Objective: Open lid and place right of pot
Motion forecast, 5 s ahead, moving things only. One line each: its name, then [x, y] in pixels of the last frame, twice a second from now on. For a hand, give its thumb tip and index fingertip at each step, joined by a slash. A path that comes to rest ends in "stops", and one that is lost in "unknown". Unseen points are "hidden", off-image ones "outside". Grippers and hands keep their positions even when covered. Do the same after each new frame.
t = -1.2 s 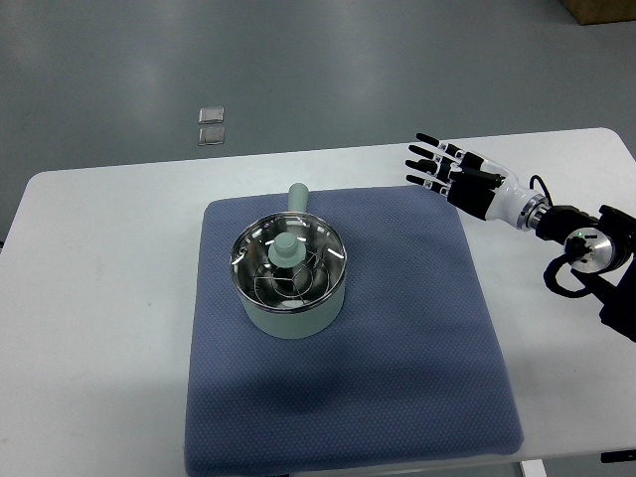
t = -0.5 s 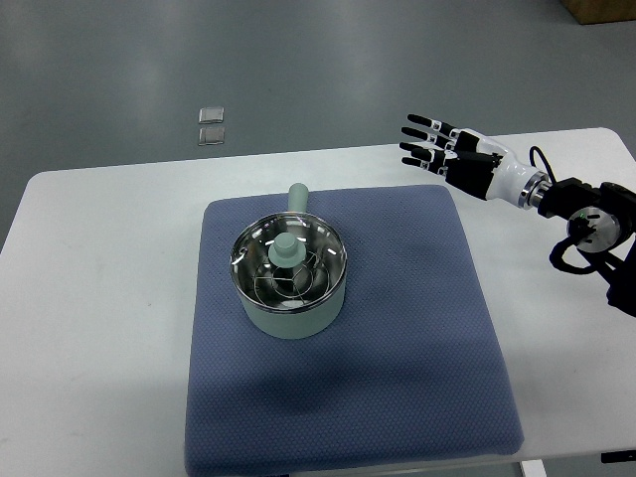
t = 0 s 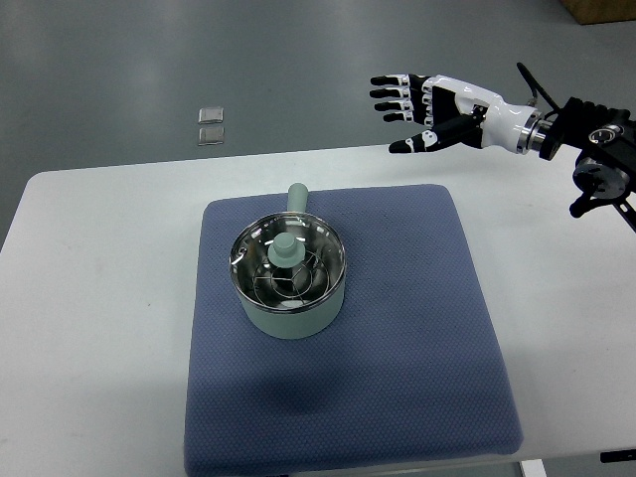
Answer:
white and black robot hand: [391, 148]/[384, 118] [361, 190]/[322, 157] [332, 232]/[260, 196] [316, 256]/[232, 225] [311, 260]/[232, 235] [308, 259]/[236, 237] [305, 258]/[241, 239] [300, 256]/[250, 245] [297, 254]/[259, 249] [296, 252]/[265, 251] [294, 253]/[267, 253]

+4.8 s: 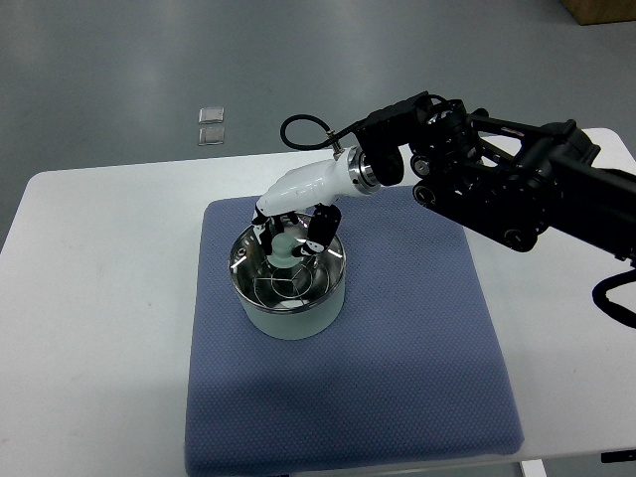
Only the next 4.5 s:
glass lid with green knob: [287, 262] [287, 264] [286, 265] [311, 260] [353, 250] [395, 240] [416, 253] [416, 268] [412, 277] [408, 283]
white and black robot hand: [294, 252]/[267, 252] [293, 254]/[266, 253] [292, 255]/[265, 254] [318, 249]/[291, 247] [362, 238]/[336, 235] [406, 227]/[382, 222] [427, 240]/[404, 235] [417, 232]/[399, 228] [397, 198]/[386, 198] [384, 159]/[375, 170]

